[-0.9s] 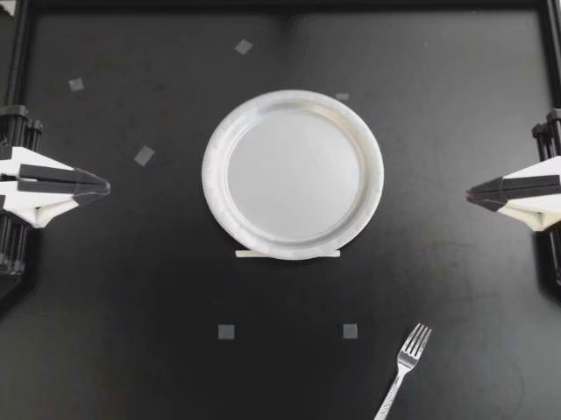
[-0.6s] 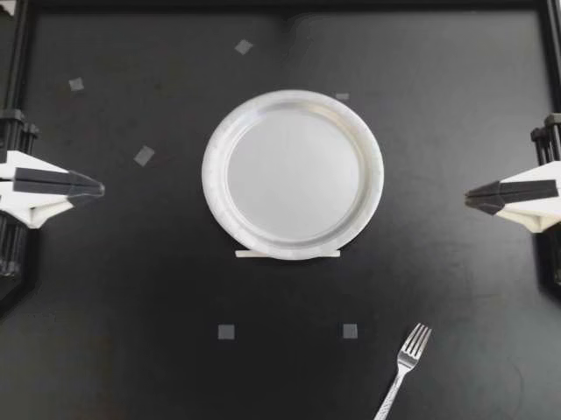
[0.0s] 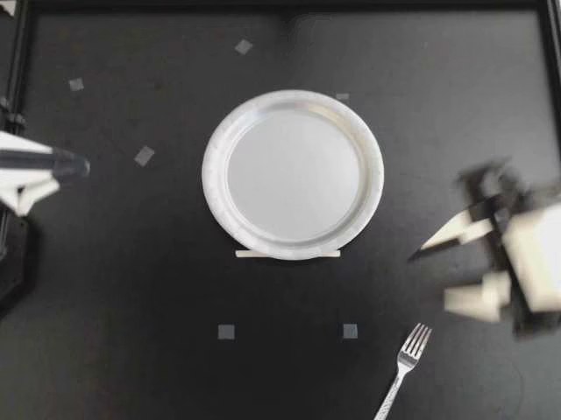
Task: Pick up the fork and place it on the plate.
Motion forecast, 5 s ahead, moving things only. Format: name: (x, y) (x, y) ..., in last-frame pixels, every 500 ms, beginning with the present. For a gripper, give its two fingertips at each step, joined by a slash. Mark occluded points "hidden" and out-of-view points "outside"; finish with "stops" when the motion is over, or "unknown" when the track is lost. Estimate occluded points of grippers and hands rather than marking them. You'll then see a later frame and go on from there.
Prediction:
silver metal fork: (398, 379) (398, 379) (398, 379) (398, 379) (398, 379) (400, 380) (388, 372) (325, 329) (262, 287) (232, 257) (201, 251)
robot's left gripper: (73, 164)/(73, 164) (76, 141)/(76, 141) (78, 145)/(78, 145) (81, 148)/(81, 148) (81, 152)/(81, 152) (83, 155)/(83, 155) (84, 159)/(84, 159) (82, 158)/(82, 158) (84, 145)/(85, 164) (57, 104)/(85, 176) (110, 137)/(130, 168)
robot's right gripper: (431, 297)/(411, 245) (429, 385)/(397, 345) (422, 382)/(388, 350) (421, 396)/(386, 366) (419, 401)/(385, 372) (414, 394)/(391, 376) (406, 389)/(393, 378) (364, 371)/(358, 364) (267, 296)/(264, 284) (251, 241)/(251, 232) (197, 251)/(197, 249)

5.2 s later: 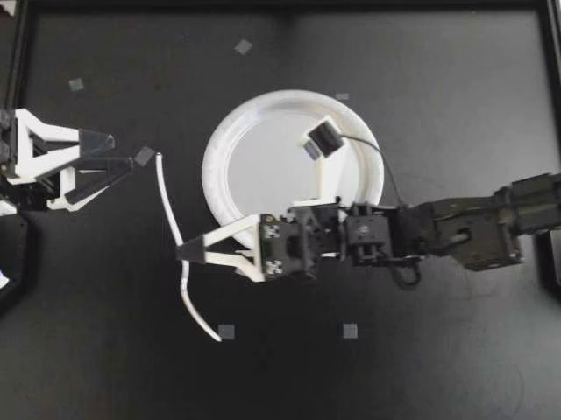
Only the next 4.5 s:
silver metal fork: (183, 252) (154, 255) (149, 249) (150, 248) (152, 250) (154, 251) (160, 237) (168, 212) (185, 210) (178, 206)
robot's left gripper: (95, 138)/(123, 165) (101, 139)/(126, 165) (113, 144)/(132, 167) (124, 159)/(127, 165) (123, 161)/(126, 166) (123, 168)/(125, 177) (117, 194)/(117, 206) (105, 228)/(106, 238) (116, 230)/(118, 239) (110, 222)/(114, 230)
robot's right gripper: (191, 246)/(191, 245) (162, 247)/(163, 248) (155, 243)/(157, 244) (156, 238)/(158, 239) (152, 231)/(163, 235) (180, 155)/(181, 150) (281, 163)/(270, 120) (292, 175)/(279, 132) (295, 177)/(282, 134) (300, 182)/(285, 141)

